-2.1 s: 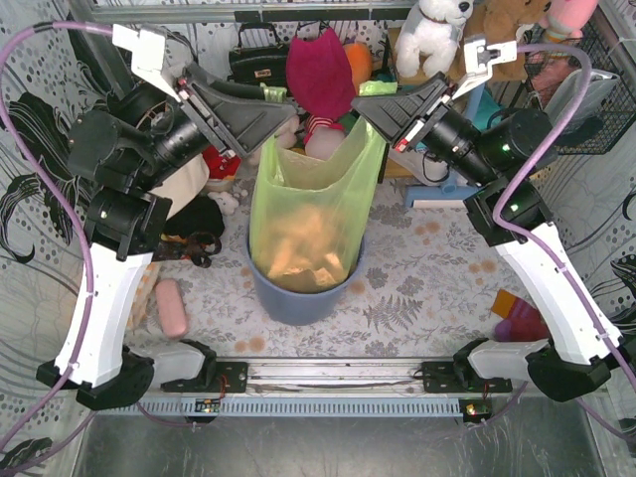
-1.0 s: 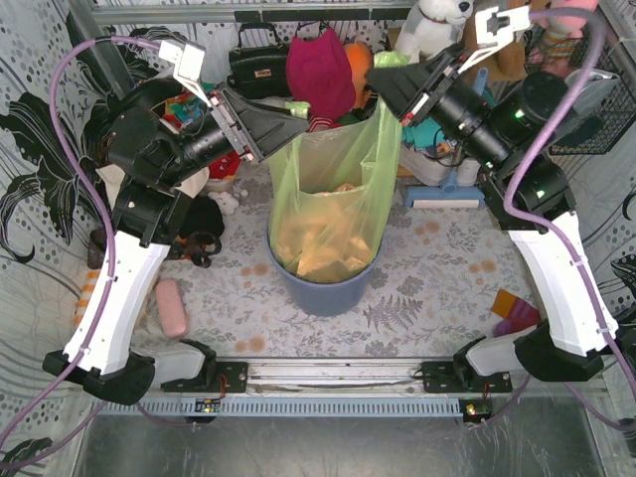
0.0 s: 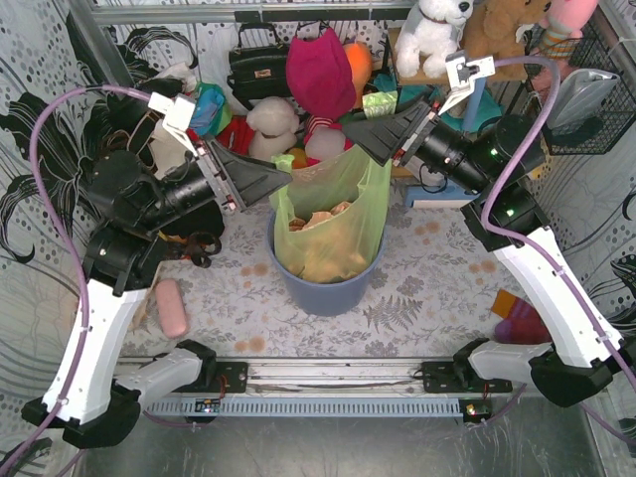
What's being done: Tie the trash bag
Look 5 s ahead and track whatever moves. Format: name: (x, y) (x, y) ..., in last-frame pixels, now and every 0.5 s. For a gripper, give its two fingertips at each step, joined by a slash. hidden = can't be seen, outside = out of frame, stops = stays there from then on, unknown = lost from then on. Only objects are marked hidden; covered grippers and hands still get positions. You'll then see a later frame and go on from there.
green plastic trash bag: (332, 209) (330, 208) (328, 205) (323, 203) (324, 197) (335, 194) (353, 201) (353, 204) (352, 202) (344, 198) (325, 205)
blue trash bin: (325, 248) (325, 248) (329, 247) (322, 247) (322, 241) (335, 239) (353, 241) (353, 241) (353, 241) (348, 241) (325, 245)
robot's left gripper: (277, 165)/(288, 173) (310, 155)/(314, 160) (281, 143)/(281, 158) (286, 108)/(287, 120) (290, 97)/(296, 102) (286, 87)/(289, 92) (288, 125)/(291, 129) (315, 120)/(320, 128) (325, 141)/(329, 152) (318, 100)/(317, 113) (279, 115)/(283, 136)
robot's right gripper: (346, 124)/(354, 115) (347, 119)/(355, 110) (362, 139)/(369, 129) (352, 93)/(358, 83) (366, 129)/(372, 122) (376, 93)/(381, 83) (369, 133)/(382, 123) (370, 146)/(385, 138) (372, 148)/(387, 139) (357, 108)/(366, 103) (365, 117)/(374, 113)

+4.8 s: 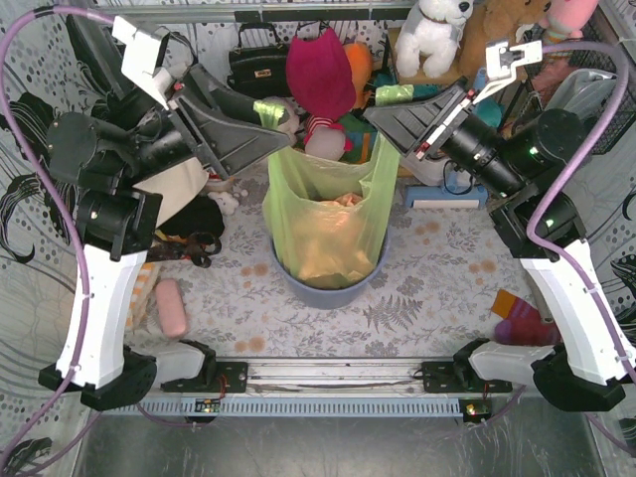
green plastic trash bag: (330, 207) (316, 203) stops
robot's left gripper: (281, 109)/(283, 131) (275, 123)/(287, 136) (255, 161)/(263, 186) (277, 198)/(276, 218) (330, 225)/(333, 248) (349, 202)/(368, 223) (329, 178)/(352, 197) (321, 157)/(351, 177) (308, 139)/(344, 156) (303, 140)/(339, 156) (317, 132)/(355, 150)
robot's right gripper: (369, 109)/(377, 104) (360, 123)/(372, 117) (374, 120)/(390, 111) (364, 104)/(382, 91) (362, 112)/(383, 96) (370, 108)/(386, 93) (363, 105)/(363, 105) (372, 116)/(372, 116) (368, 115)/(383, 98) (356, 104)/(359, 100) (362, 105)/(362, 105)

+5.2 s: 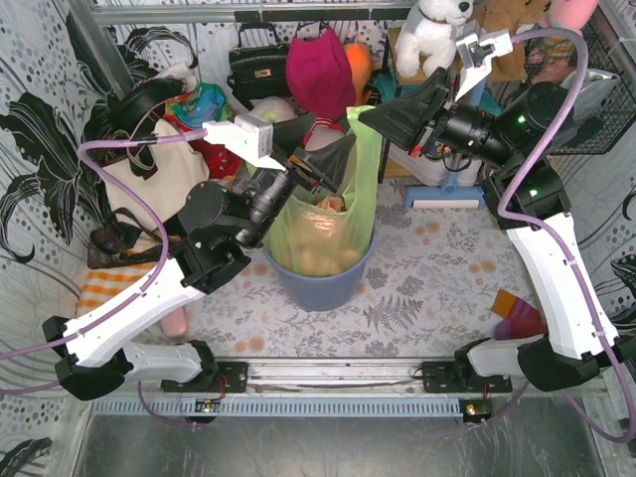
green plastic trash bag: (318, 204) (318, 204) (317, 203) (317, 204) (317, 203) (317, 203) (317, 203) (317, 204) (315, 208) (314, 213) (313, 219)
robot's left gripper: (314, 116)/(353, 134) (343, 109)/(377, 138) (373, 133)/(375, 135) (375, 138)/(376, 139) (372, 138)/(377, 143) (361, 135)/(380, 156) (352, 118)/(375, 144) (359, 116)/(380, 137) (368, 122)/(371, 124) (364, 150)/(364, 150) (361, 189)/(361, 189)
robot's right gripper: (362, 113)/(362, 113) (363, 119)/(363, 119) (364, 122)/(365, 118) (368, 124)/(372, 115) (372, 118)/(372, 118) (376, 116)/(376, 116) (376, 118)/(376, 118) (376, 119)/(376, 119) (376, 120)/(376, 120) (370, 123)/(376, 105) (332, 133)/(338, 107)

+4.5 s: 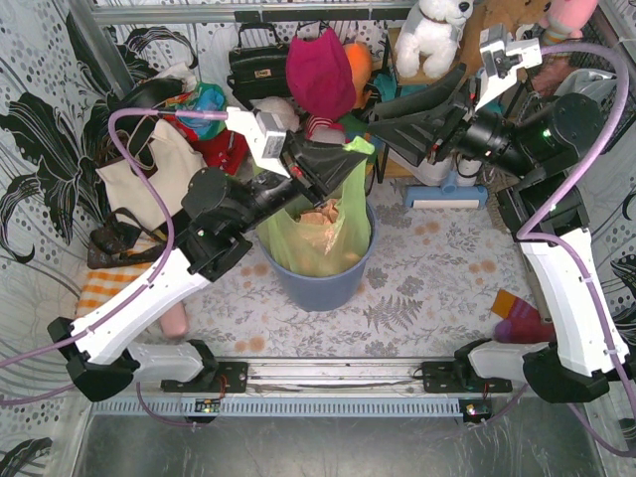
robot's left gripper: (364, 146)/(364, 146) (364, 186)/(364, 186) (340, 201)/(340, 201) (341, 203)/(341, 203) (343, 205)/(343, 205) (340, 216)/(340, 216) (339, 219)/(339, 219) (341, 220)/(341, 220) (349, 210)/(349, 210) (348, 213)/(348, 213) (346, 218)/(346, 218)
robot's right gripper: (371, 124)/(376, 108) (340, 129)/(346, 105) (287, 140)/(290, 112) (258, 161)/(258, 141) (253, 168)/(255, 139) (270, 153)/(279, 124) (270, 161)/(275, 140) (255, 150)/(256, 145) (250, 124)/(250, 124) (253, 148)/(259, 139) (268, 154)/(273, 141)

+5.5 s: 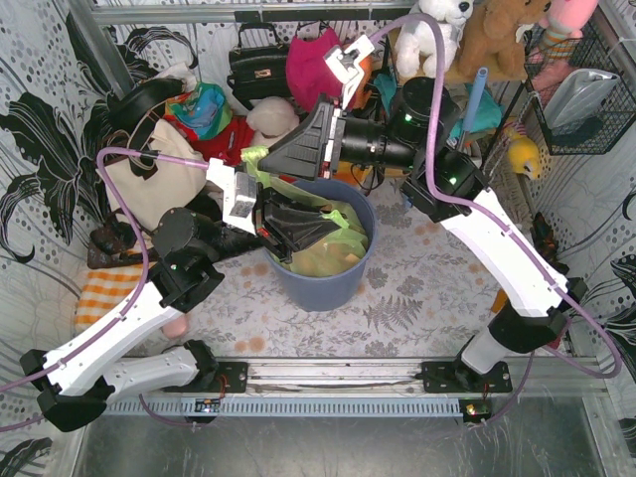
robot's left gripper: (346, 218)/(346, 218) (346, 216)/(346, 216) (348, 208)/(348, 208) (346, 217)/(346, 217) (345, 217)/(345, 217) (343, 201)/(343, 201) (340, 198)/(340, 198) (327, 191)/(327, 191) (311, 177)/(311, 177) (313, 171)/(313, 171) (318, 171)/(318, 171)
robot's right gripper: (261, 161)/(265, 153) (249, 135)/(249, 135) (259, 143)/(263, 139) (258, 160)/(261, 157) (243, 144)/(243, 144) (248, 129)/(248, 129) (282, 145)/(282, 145) (318, 159)/(318, 159) (329, 189)/(329, 189) (320, 214)/(320, 214) (302, 231)/(302, 231)

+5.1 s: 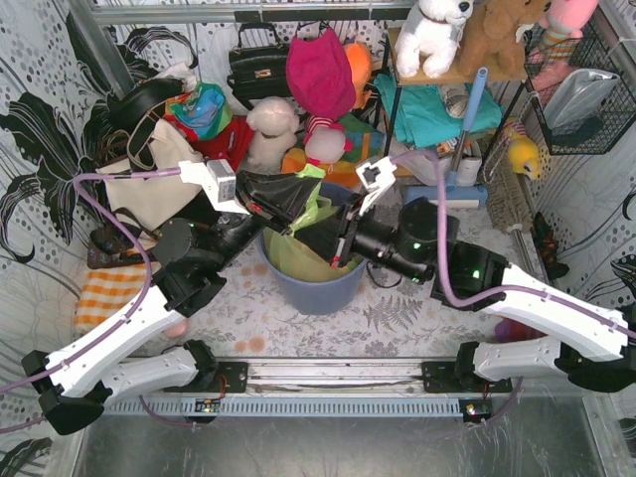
robot's left gripper: (319, 171)/(319, 171) (317, 173)/(317, 173) (314, 175)/(314, 175) (319, 175)/(319, 175) (324, 177)/(324, 177) (323, 177)/(323, 178) (301, 166)/(316, 181) (261, 163)/(283, 171) (295, 194)/(309, 201) (308, 197)/(309, 197) (295, 202)/(295, 202)
robot's right gripper: (296, 233)/(296, 233) (295, 221)/(295, 221) (304, 221)/(304, 221) (305, 216)/(305, 216) (290, 213)/(290, 213) (314, 198)/(314, 198) (311, 191)/(311, 191) (313, 189)/(313, 189) stops

